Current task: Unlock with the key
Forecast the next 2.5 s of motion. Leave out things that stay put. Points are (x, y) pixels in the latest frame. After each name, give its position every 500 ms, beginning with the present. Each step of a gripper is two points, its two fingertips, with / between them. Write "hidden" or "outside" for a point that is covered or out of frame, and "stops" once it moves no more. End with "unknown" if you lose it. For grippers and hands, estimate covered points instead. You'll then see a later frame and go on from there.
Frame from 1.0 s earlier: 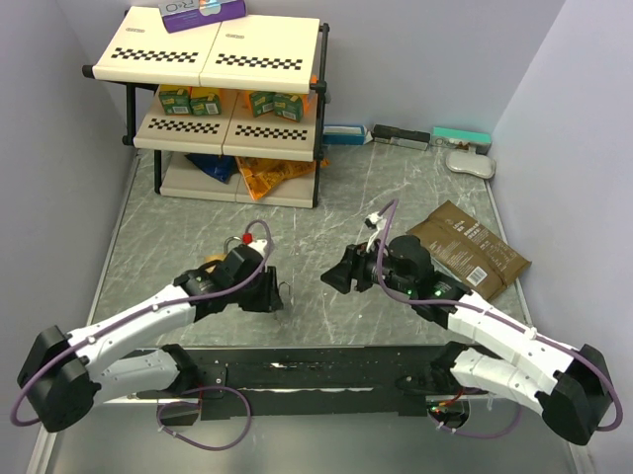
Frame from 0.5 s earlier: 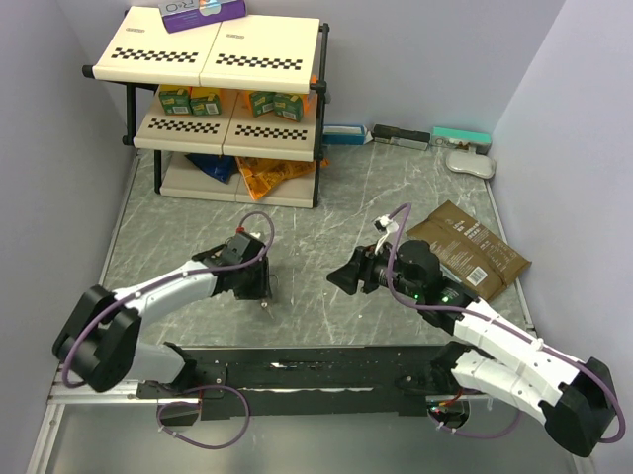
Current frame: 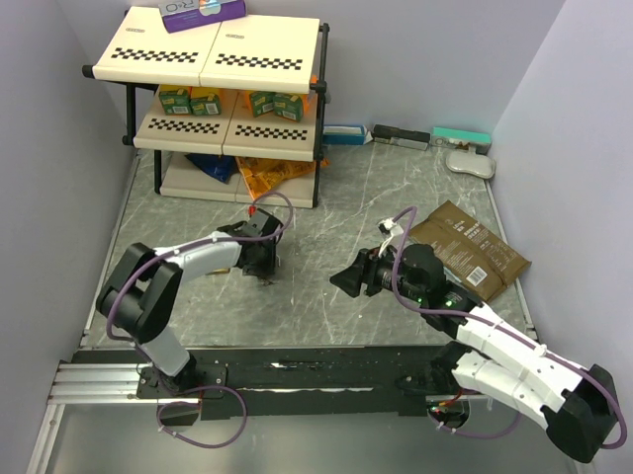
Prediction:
robot's left gripper: (258, 273)/(270, 273) (251, 268)/(263, 268) (240, 266)/(272, 266) (221, 223)/(254, 218) (180, 213)/(216, 212) (173, 215)/(210, 213)
robot's right gripper: (331, 278)/(346, 272) (333, 278)/(348, 273) (335, 276)/(352, 272) (360, 261)/(379, 260) (385, 260)/(406, 259) (396, 255)/(419, 253)

